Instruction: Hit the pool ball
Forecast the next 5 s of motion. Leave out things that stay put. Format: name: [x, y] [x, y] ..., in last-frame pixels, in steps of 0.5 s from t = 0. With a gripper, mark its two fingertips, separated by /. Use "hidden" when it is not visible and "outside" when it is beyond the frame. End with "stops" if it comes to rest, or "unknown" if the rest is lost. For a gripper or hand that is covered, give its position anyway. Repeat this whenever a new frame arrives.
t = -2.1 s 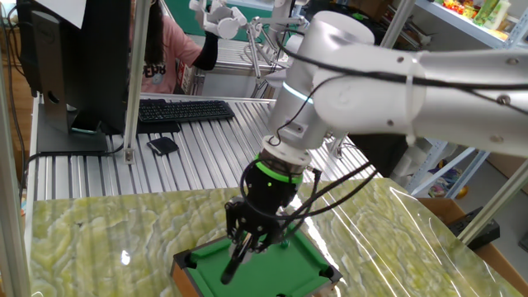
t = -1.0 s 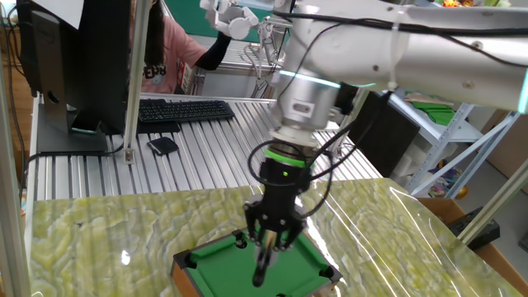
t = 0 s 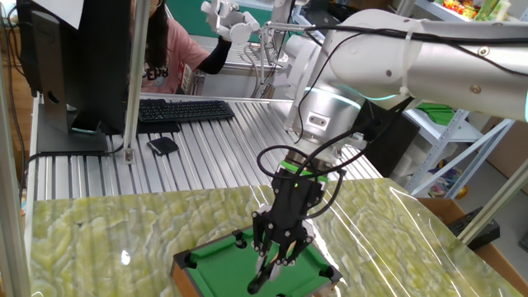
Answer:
gripper: [258, 275]/[265, 279] [258, 275]/[265, 279] [260, 274]/[267, 278] [260, 275]/[267, 278] [260, 274]/[267, 278] [260, 274]/[267, 278] [259, 274]/[267, 277] [257, 275]/[264, 279] [252, 280]/[259, 283] stops

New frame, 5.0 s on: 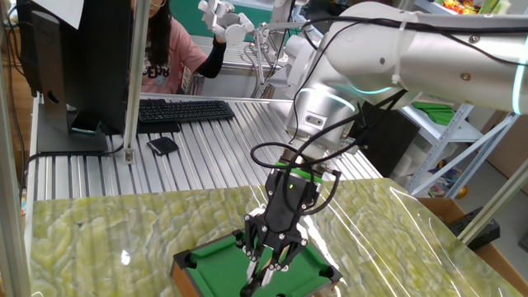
wooden pool cue with black handle: [266, 265] [265, 266] [264, 272] [264, 272] [264, 272] [265, 272] [265, 271] [266, 269] [268, 267] [270, 265] [272, 255]
gripper: [249, 283]/[257, 286] [247, 285]/[254, 289] [246, 288]/[254, 291] [247, 289]/[255, 293] [247, 289]/[254, 293] [247, 290]/[254, 293] [248, 290]/[255, 294] [249, 289]/[256, 292] [250, 289]/[258, 292] [254, 286]/[261, 289] [256, 274]/[264, 277]

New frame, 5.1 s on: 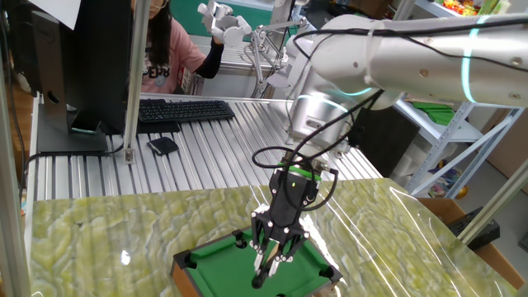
wooden pool cue with black handle: [272, 252] [273, 255] [272, 254] [272, 258] [268, 258] [275, 259] [282, 259] [290, 260] [290, 262] [291, 264] [291, 271]

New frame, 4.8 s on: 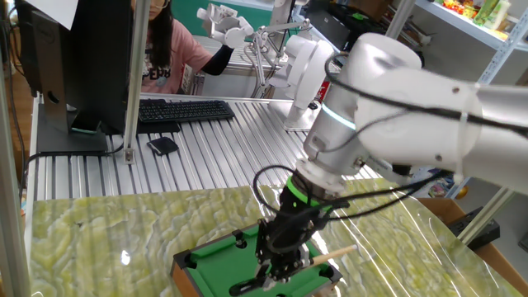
wooden pool cue with black handle: [291, 270] [291, 272] [288, 273] [283, 274] [282, 274] [281, 273] [279, 272] [275, 273] [274, 274] [270, 275] [270, 276]
gripper: [256, 279]/[260, 286] [254, 279]/[258, 285] [253, 285]/[257, 291] [247, 286]/[252, 292] [246, 285]/[250, 291] [244, 286]/[248, 292] [243, 286]/[247, 292] [240, 287]/[243, 293] [237, 288]/[241, 294] stops

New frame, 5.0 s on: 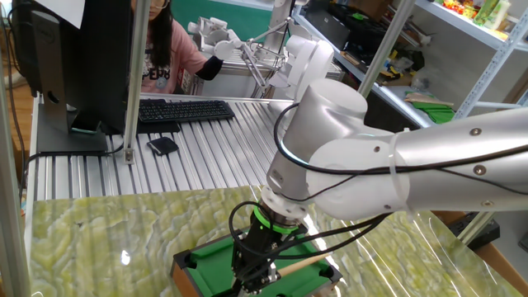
gripper: [234, 290]/[237, 295] [233, 292]/outside [232, 292]/outside [231, 292]/outside [234, 289]/[239, 295] [241, 284]/[247, 291] [250, 274]/[257, 280] [258, 257]/[266, 261] [266, 248]/[275, 252] [278, 244]/[286, 247] [287, 237]/[296, 239]

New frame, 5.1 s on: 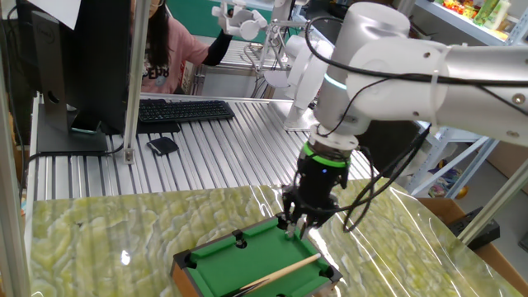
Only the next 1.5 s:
gripper: [293, 237]/[301, 238] [306, 240]/[306, 240] stops

